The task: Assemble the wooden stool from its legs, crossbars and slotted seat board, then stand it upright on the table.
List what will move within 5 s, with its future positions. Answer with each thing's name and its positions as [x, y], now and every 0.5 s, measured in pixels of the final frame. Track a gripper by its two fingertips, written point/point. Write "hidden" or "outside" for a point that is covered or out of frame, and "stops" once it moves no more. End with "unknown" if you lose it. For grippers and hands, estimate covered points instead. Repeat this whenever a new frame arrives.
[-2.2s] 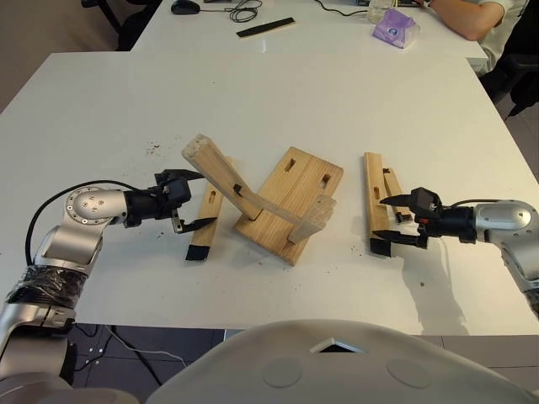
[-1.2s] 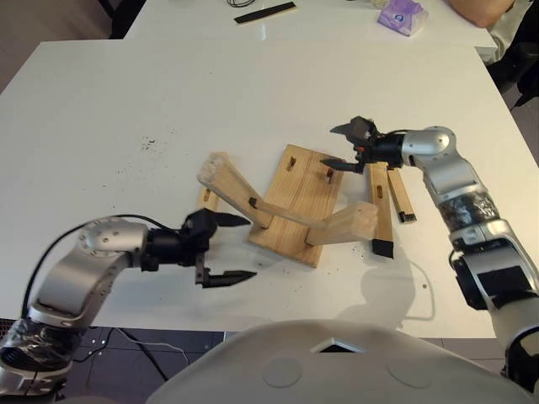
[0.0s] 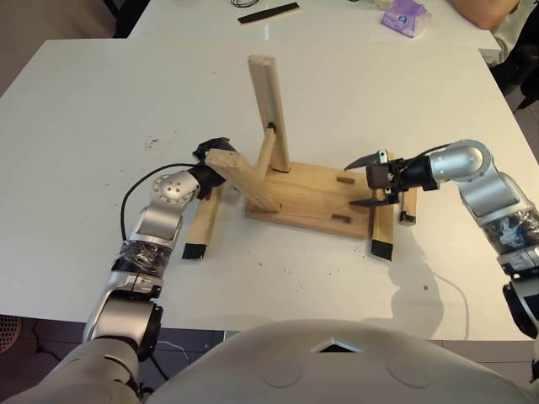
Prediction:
slotted wooden seat board with two braced legs: [286, 175] [287, 180] [292, 180] [299, 173] [292, 168] [295, 168] stops
short wooden crossbar with black ends: [408, 195] [408, 195] [408, 195] [408, 195] [408, 195] [408, 195] [408, 195] [410, 195] [414, 193] [397, 182] [347, 157]
left gripper: [229, 140]/[255, 173] [216, 110]/[256, 145] [232, 171]/[258, 212] [245, 165]/[266, 202] [234, 156]/[258, 191] [218, 157]/[247, 191] [196, 154]/[234, 183] [202, 153]/[242, 178] [203, 147]/[243, 174] [228, 137]/[264, 170] [287, 121]/[312, 166]
right gripper: [344, 169]/[348, 203] [342, 169]/[338, 201] [359, 152]/[348, 181] [341, 177]/[340, 210] [329, 176]/[324, 209] [382, 166]/[363, 190] [445, 173]/[409, 181] [429, 193]/[398, 195] [428, 197]/[406, 197] [410, 189]/[396, 193] [369, 162]/[360, 180]

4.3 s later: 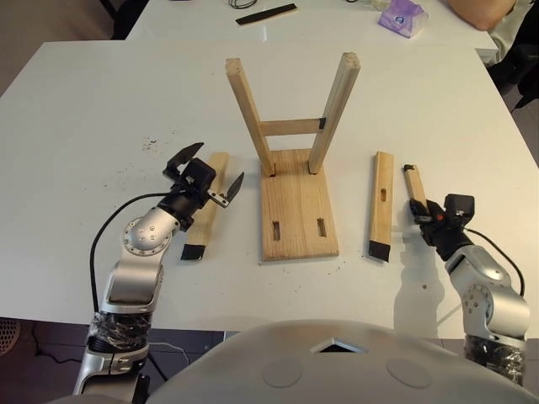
slotted wooden leg with black tip: [205, 205] [205, 205] [205, 205] [205, 205] [205, 205] [205, 205] [204, 206] [202, 218] [214, 227] [220, 232] [219, 228]
short wooden crossbar with black ends: [417, 193] [367, 167] [318, 141] [308, 149] [310, 162] [181, 162] [184, 172] [182, 194] [201, 202] [210, 208] [205, 203]
left gripper: [204, 143]/[244, 172] [263, 128]/[293, 167] [323, 112]/[341, 163] [328, 121]/[336, 145] [325, 141]/[333, 162] [194, 149]/[200, 164] [198, 162]/[202, 177] [197, 186]/[199, 201] [218, 191]/[220, 206] [225, 207]/[230, 222] [221, 185]/[234, 203]
right gripper: [427, 199]/[411, 199] [385, 173]/[375, 186] [344, 146]/[339, 173] [334, 151]/[328, 176] [323, 144]/[324, 171] [366, 123]/[357, 140] [345, 146]/[334, 168] [342, 155]/[331, 177] [341, 157]/[330, 179] [350, 147]/[338, 168] [356, 135]/[343, 156]

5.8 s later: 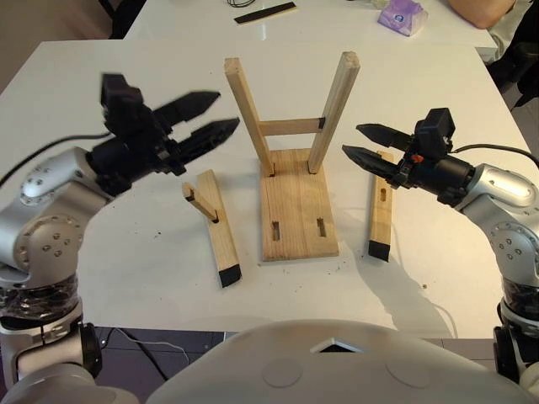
slotted wooden leg with black tip: [219, 227] [219, 227] [219, 227] [210, 218] [201, 208] [200, 206] [203, 196] [196, 62] [267, 56] [358, 89] [375, 85]
short wooden crossbar with black ends: [200, 203] [207, 202] [200, 204] [195, 194] [189, 185] [189, 183] [190, 175] [132, 36] [158, 35] [207, 77] [236, 64]
left gripper: [221, 93]/[240, 120] [196, 75]/[214, 89] [241, 242]/[252, 265] [212, 221]/[224, 243] [183, 199]/[196, 221] [180, 197]/[194, 218] [187, 196]/[201, 212] [176, 85]/[198, 105] [219, 95]/[240, 124] [278, 141]/[294, 179] [277, 140]/[292, 179]
right gripper: [355, 126]/[342, 146] [353, 134]/[340, 154] [354, 133]/[340, 152] [353, 135]/[339, 154] [353, 137]/[338, 155] [351, 138]/[336, 157] [349, 138]/[335, 157] [356, 106]/[346, 134] [349, 111]/[332, 149] [339, 127]/[312, 176] [342, 111]/[321, 153]

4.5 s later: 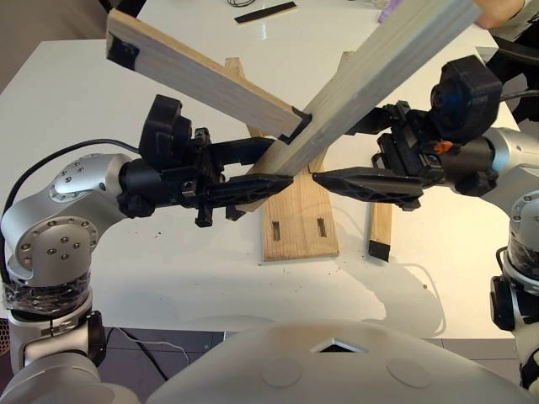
slotted wooden seat board with two braced legs: [296, 168] [296, 168] [296, 168] [296, 168] [296, 167] [304, 166] [310, 166] [297, 169] [292, 172] stops
slotted wooden leg with black tip: [358, 89] [375, 85] [392, 80] [384, 142] [377, 180] [378, 198] [377, 200] [363, 203] [361, 204] [364, 200] [364, 200]
short wooden crossbar with black ends: [207, 77] [236, 64] [265, 51] [303, 134] [308, 182] [313, 204] [314, 208] [300, 213] stops
left gripper: [278, 141]/[294, 179] [277, 140]/[292, 179] [276, 139]/[290, 179] [238, 154]/[254, 182] [230, 160]/[246, 185] [230, 163]/[247, 187] [232, 165]/[249, 189] [236, 169]/[254, 192] [234, 175]/[252, 197] [222, 187]/[243, 206] [222, 181]/[243, 200]
right gripper: [339, 127]/[312, 176] [342, 111]/[321, 153] [345, 96]/[331, 129] [355, 145]/[348, 171] [350, 178]/[349, 204] [350, 194]/[353, 221] [351, 196]/[354, 223] [338, 201]/[341, 227] [351, 208]/[345, 231] [387, 208]/[363, 227] [402, 213]/[374, 227]

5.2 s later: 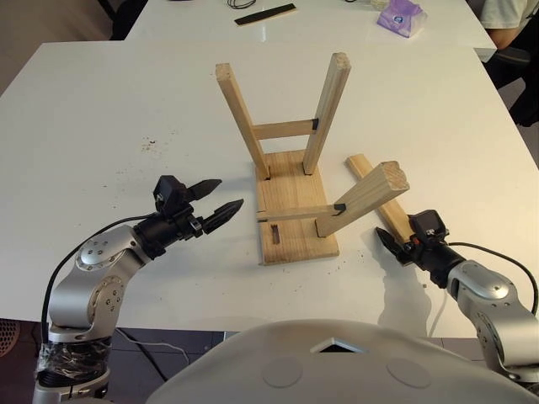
slotted wooden leg with black tip: [364, 200] [364, 200] [364, 200] [364, 200] [364, 200] [364, 200] [364, 200] [364, 200] [364, 200] [363, 199] [358, 188]
slotted wooden leg with black tip: [385, 205] [382, 199] [478, 8] [402, 55] [322, 61] [264, 81] [223, 35] [173, 52] [184, 191] [223, 210] [234, 209]
left gripper: [222, 180]/[244, 199] [198, 154]/[224, 167] [251, 10]/[279, 43] [350, 0]/[380, 53] [359, 31]/[385, 90] [358, 77]/[374, 126] [266, 29]/[289, 47] [190, 36]/[214, 47] [220, 182]/[226, 211] [249, 199]/[254, 226] [258, 199]/[263, 225]
right gripper: [404, 214]/[376, 227] [401, 211]/[380, 219] [490, 3]/[459, 21] [417, 94]/[405, 155] [396, 107]/[389, 165] [376, 119]/[374, 173] [413, 47]/[413, 92] [451, 26]/[447, 61] [465, 66]/[455, 93] [454, 61]/[444, 90] [443, 61]/[434, 92]

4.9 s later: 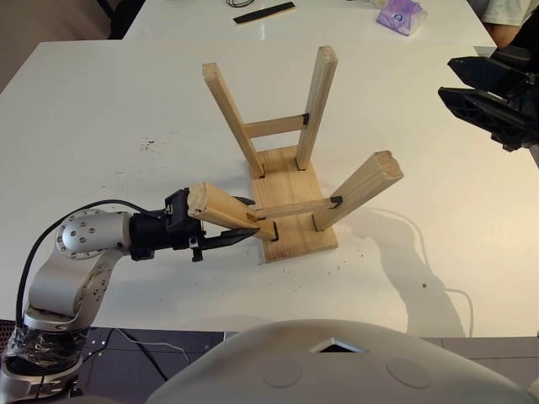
slotted wooden seat board with two braced legs: [286, 167] [287, 156] [289, 146] [290, 139] [288, 137] [288, 137] [287, 131] [287, 130] [289, 134] [291, 138] [292, 140]
slotted wooden leg with black tip: [358, 192] [361, 172] [363, 157] [364, 147] [361, 141] [361, 140] [359, 135] [357, 137] [358, 146] [358, 155] [358, 158]
slotted wooden leg with black tip: [232, 213] [245, 196] [258, 180] [267, 170] [269, 166] [269, 166] [268, 160] [266, 160] [263, 165] [260, 170] [259, 172]
short wooden crossbar with black ends: [297, 208] [303, 191] [309, 176] [312, 166] [312, 163] [312, 163] [311, 158] [309, 159] [308, 166] [306, 172] [306, 175]
left gripper: [256, 202]/[260, 229] [265, 187]/[272, 212] [275, 174]/[282, 197] [281, 165]/[289, 187] [281, 161]/[290, 183] [281, 161]/[289, 182] [281, 156]/[290, 177] [277, 162]/[287, 184] [271, 177]/[282, 201] [264, 192]/[276, 218] [252, 156]/[265, 184]
right gripper: [448, 61]/[439, 90] [425, 60]/[416, 97] [393, 37]/[380, 76] [339, 57]/[320, 85] [298, 141]/[277, 159] [421, 82]/[399, 89] [423, 63]/[398, 61] [374, 95]/[349, 98] [381, 124]/[359, 133] [388, 152]/[368, 168] [366, 203]/[356, 227]

